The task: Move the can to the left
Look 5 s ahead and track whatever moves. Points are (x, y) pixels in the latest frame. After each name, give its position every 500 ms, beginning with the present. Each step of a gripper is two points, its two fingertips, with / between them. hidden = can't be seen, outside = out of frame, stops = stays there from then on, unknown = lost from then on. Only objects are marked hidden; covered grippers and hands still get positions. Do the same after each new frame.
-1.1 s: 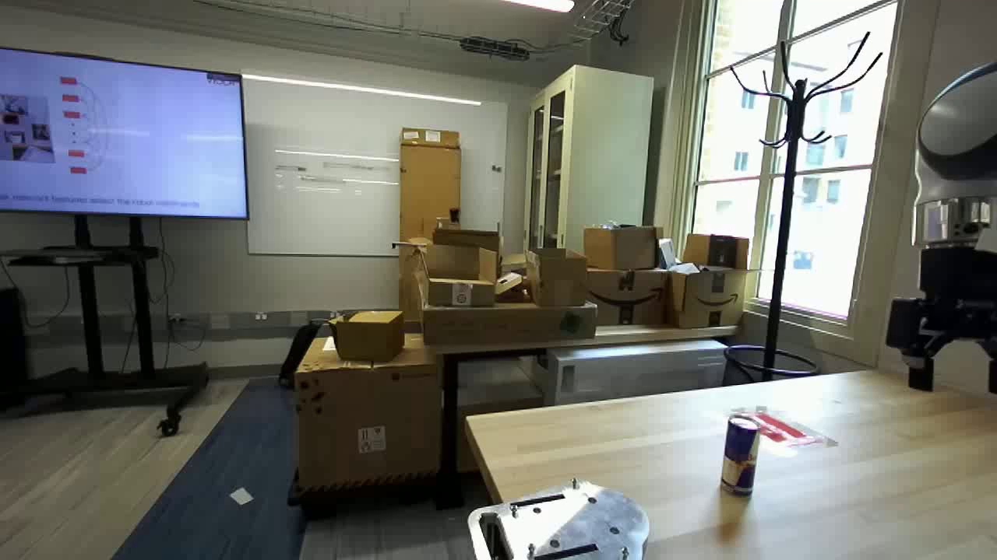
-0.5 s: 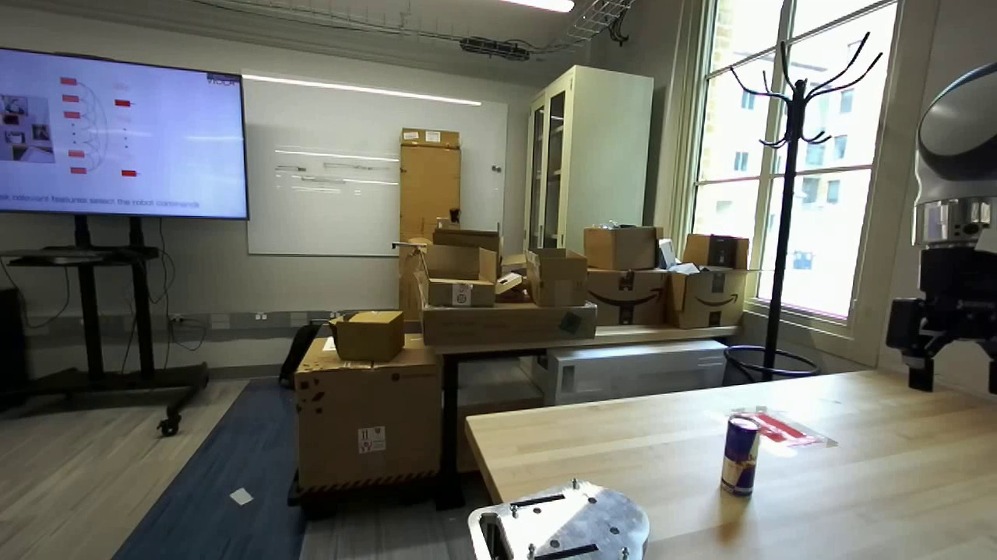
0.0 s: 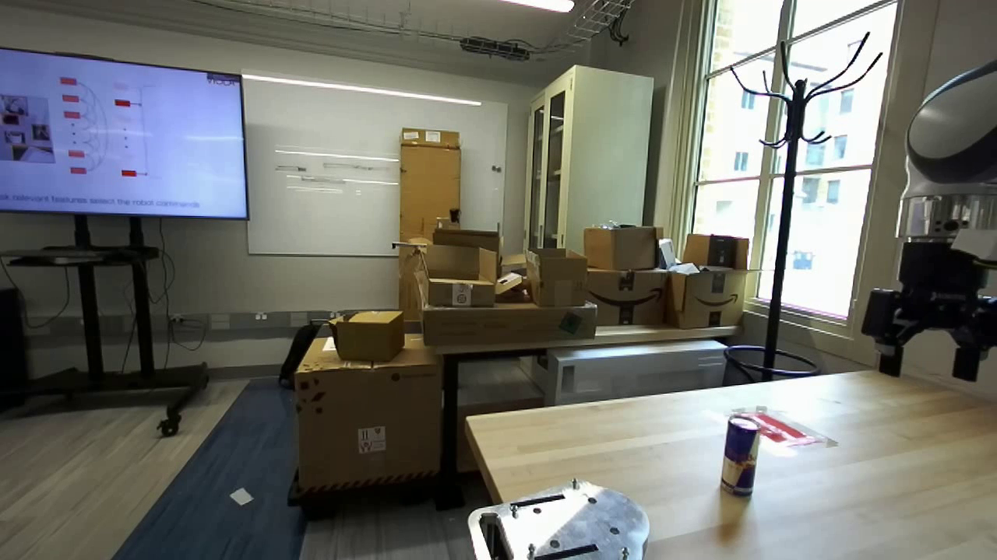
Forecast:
blue energy drink can: (740, 456) (740, 456) (740, 456) (740, 456) (740, 456) (740, 456) (740, 456) (742, 456) (746, 454) (747, 449) (728, 423)
gripper: (957, 377)/(892, 375) (892, 368)/(836, 368) (834, 379)/(786, 383) (802, 392)/(759, 398) (782, 404)/(741, 411) (774, 423)/(733, 431) (768, 430)/(727, 436) (768, 435)/(727, 440) (760, 441)/(735, 443) (760, 434)/(734, 436) (742, 404)/(718, 408)

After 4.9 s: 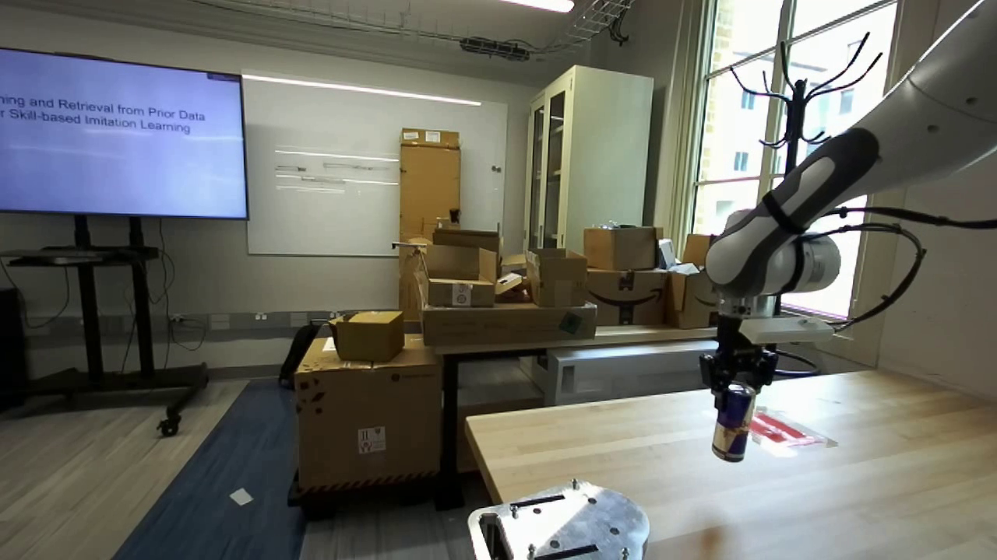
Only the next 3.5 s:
blue energy drink can: (734, 422) (690, 429) (652, 446) (614, 464) (591, 475) (580, 478) stops
gripper: (746, 406)/(722, 410) (700, 408)/(679, 415) (653, 426)/(632, 439) (619, 438)/(599, 454) (593, 452)/(572, 468) (583, 454)/(561, 469) (593, 442)/(560, 466) (612, 382)/(577, 401)

